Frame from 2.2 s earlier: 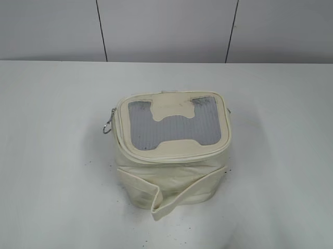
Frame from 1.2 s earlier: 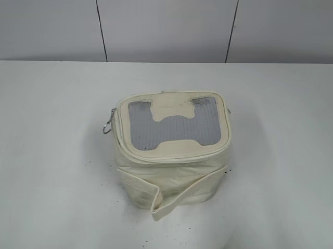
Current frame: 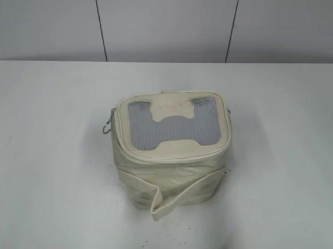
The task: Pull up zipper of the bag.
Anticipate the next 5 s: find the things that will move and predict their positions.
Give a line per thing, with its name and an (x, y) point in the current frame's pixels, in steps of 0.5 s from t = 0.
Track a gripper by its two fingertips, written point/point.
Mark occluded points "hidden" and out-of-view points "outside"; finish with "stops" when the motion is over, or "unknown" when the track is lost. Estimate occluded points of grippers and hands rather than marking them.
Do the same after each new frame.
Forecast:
metal ring zipper pull: (108, 123) (108, 123) (108, 123) (108, 123) (108, 123) (109, 122) (109, 121) (110, 119) (112, 118) (107, 131) (103, 154)
robot's left gripper: outside (37, 92)/(49, 97) (64, 126)/(74, 130) (80, 125)/(91, 132) (88, 121)/(101, 129) (87, 124)/(100, 135) (92, 116)/(106, 128) (104, 121)/(117, 132) (114, 127)/(114, 127) (99, 143)/(99, 143) (92, 167)/(92, 167)
robot's right gripper: outside (276, 59)/(303, 45) (186, 62)/(196, 49) (152, 94)/(161, 84) (154, 96)/(160, 89) (156, 95)/(156, 94) stops

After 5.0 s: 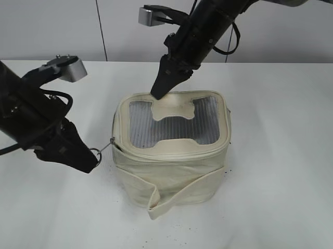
metal ring zipper pull: (101, 152) (137, 168) (182, 179) (193, 173) (184, 179) (179, 176) (178, 177) (176, 178) stops
robot's left gripper: (91, 166)/(91, 166) (139, 191)/(139, 191) (184, 200)/(184, 200) (198, 190)/(198, 190) (187, 206)/(189, 208) (151, 142)/(167, 163) (125, 82)/(142, 91) (167, 79)/(182, 86) (183, 95)/(197, 99) (186, 104)/(188, 104) (185, 104)/(187, 105)
robot's right gripper: (156, 95)/(157, 94) (157, 95)/(157, 94) (157, 95)/(157, 95) (156, 95)/(157, 95) (156, 95)/(157, 94) (150, 87)/(162, 83) (190, 58)/(205, 53) (254, 81)/(272, 81) (252, 130)/(270, 131) (241, 130)/(254, 128) (218, 138)/(229, 129)

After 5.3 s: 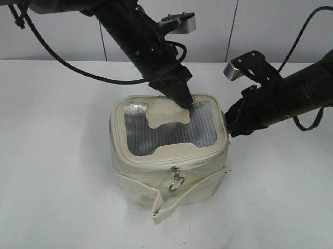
metal ring zipper pull: (176, 180) (176, 181) (176, 182) (173, 183) (168, 183) stops
metal ring zipper pull: hidden (230, 132) (234, 142) hidden hidden hidden hidden (176, 185) stops
robot's left gripper: (185, 104)/(187, 105) (185, 104)/(186, 105) (185, 104)/(186, 105) (184, 104)/(186, 104) (184, 105)/(186, 106) (184, 107)/(185, 107) (163, 87)/(173, 91) (97, 24)/(115, 34) outside/(16, 40) outside outside
robot's right gripper: (216, 128)/(219, 126) (233, 137)/(233, 137) (239, 151)/(239, 151) (245, 186)/(245, 186) (173, 202)/(173, 202) (168, 196)/(180, 187) (225, 153)/(259, 135) (315, 138)/outside outside outside outside

